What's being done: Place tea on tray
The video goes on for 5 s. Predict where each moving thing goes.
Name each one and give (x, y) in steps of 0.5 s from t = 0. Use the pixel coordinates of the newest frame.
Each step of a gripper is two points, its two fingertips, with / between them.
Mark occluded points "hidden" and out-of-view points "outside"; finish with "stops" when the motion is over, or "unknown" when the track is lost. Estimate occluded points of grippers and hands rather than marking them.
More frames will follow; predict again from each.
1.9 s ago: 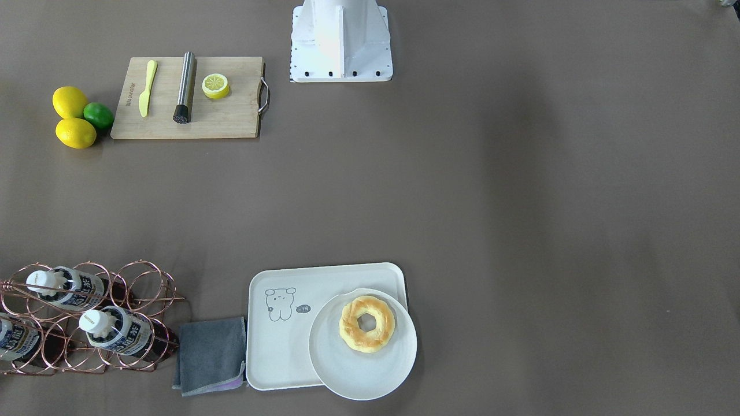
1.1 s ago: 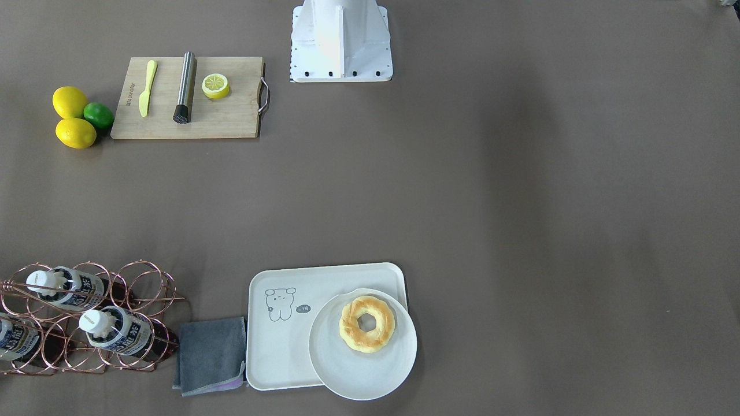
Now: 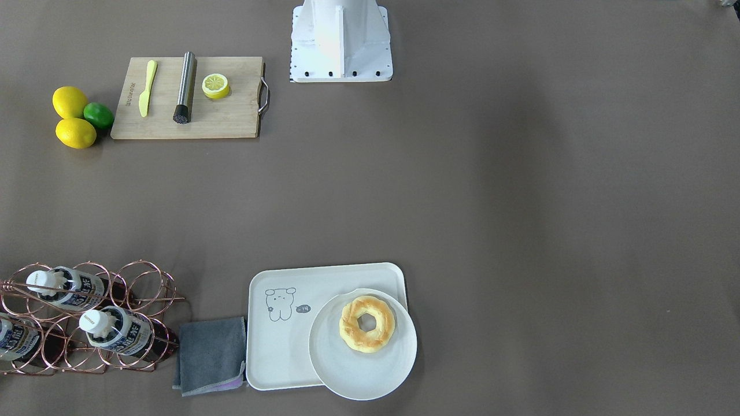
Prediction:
tea bottle with white cap: (82, 289) (82, 289) (82, 289) (82, 289) (82, 289) (82, 289) (82, 289) (82, 289) (82, 289) (78, 288) (65, 277)
robot's left gripper: outside outside outside outside/(729, 134) outside/(708, 135) outside/(702, 136) stops
robot's right gripper: outside outside outside outside (36, 197)/outside (59, 238)/(4, 249) (69, 252)/(19, 262) (71, 275)/(26, 283) (67, 280)/(28, 287) (58, 283)/(36, 287) (14, 279)/outside

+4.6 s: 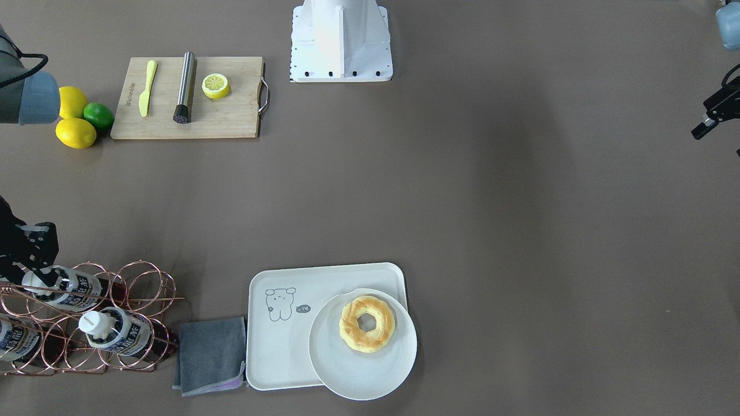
tea bottle with white cap: (77, 288) (60, 274) (43, 260) (108, 234) (224, 202) (315, 175) (328, 164) (334, 160) (337, 158) stops
robot's left gripper: (739, 155)/(697, 137) (739, 155)/(697, 137) (739, 155)/(697, 137) (737, 155)/(695, 137) (733, 156)/(690, 137) (726, 156)/(684, 137) stops
robot's right gripper: (52, 283)/(30, 287) (1, 275)/outside outside (39, 214)/(14, 219) (247, 182)/(226, 185) (318, 149)/(299, 150) (332, 139)/(314, 139) (342, 134)/(325, 135) (344, 134)/(327, 134) stops

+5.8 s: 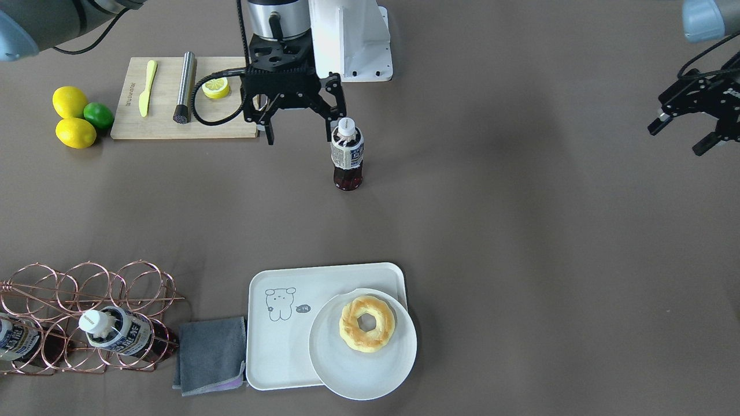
tea bottle with white cap: (347, 156) (347, 156) (347, 156) (347, 156) (347, 156) (347, 156) (347, 156) (347, 156) (344, 154) (328, 178) (304, 226)
robot's left gripper: (697, 152)/(654, 133) (581, 163)/(538, 148) (459, 127)/(408, 121) (389, 108)/(341, 106) (374, 113)/(328, 112) (370, 132)/(326, 131) (367, 136)/(328, 135) (364, 134)/(327, 133) (360, 134)/(330, 133) (350, 128)/(332, 127) (328, 159)/(308, 159)
robot's right gripper: (328, 140)/(276, 143) (230, 149)/(173, 154) (149, 161)/(92, 170) (81, 168)/(22, 179) (54, 176)/outside (49, 175)/outside stops

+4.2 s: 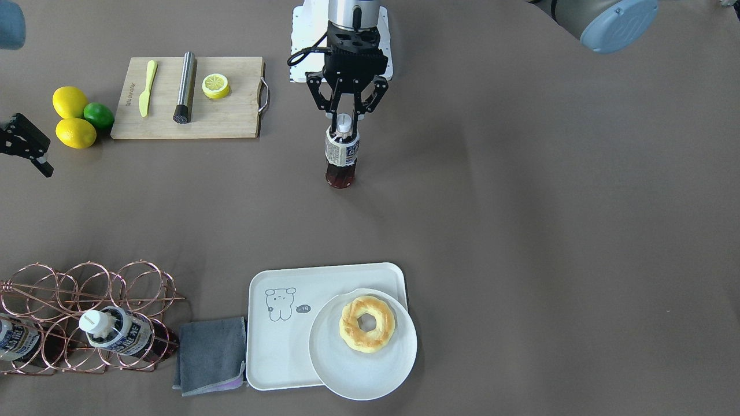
tea bottle with white cap: (341, 153) (317, 200) (293, 248) (271, 294) (281, 322) (282, 321) (284, 320) (283, 319) (279, 320) stops
robot's left gripper: (352, 131)/(335, 130) (346, 135)/(327, 134) (306, 188)/(284, 189) (273, 277)/(250, 280) (282, 307)/(260, 311) (273, 296)/(252, 299) (266, 294)/(243, 298) (275, 290)/(223, 297) (283, 279)/(223, 283) (399, 235)/(343, 233) (567, 212)/(517, 205)
robot's right gripper: (49, 175)/outside (47, 176)/outside (42, 176)/outside (39, 176)/outside (39, 178)/outside (39, 179)/outside (38, 182)/outside (39, 182)/outside (35, 183)/outside outside outside

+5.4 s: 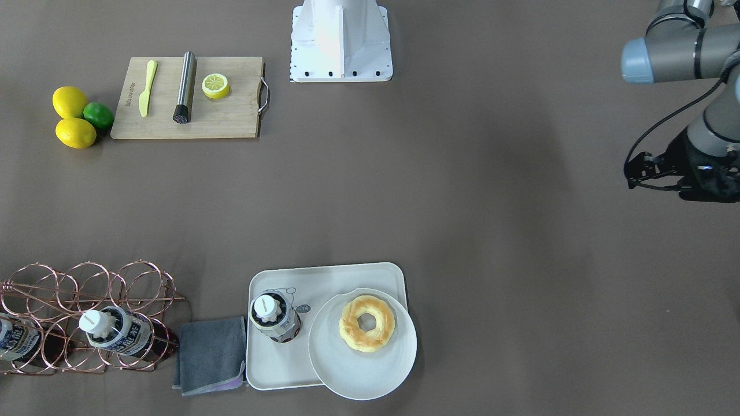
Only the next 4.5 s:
robot's left gripper: (679, 187)/(633, 184) outside/(717, 151) outside outside stops

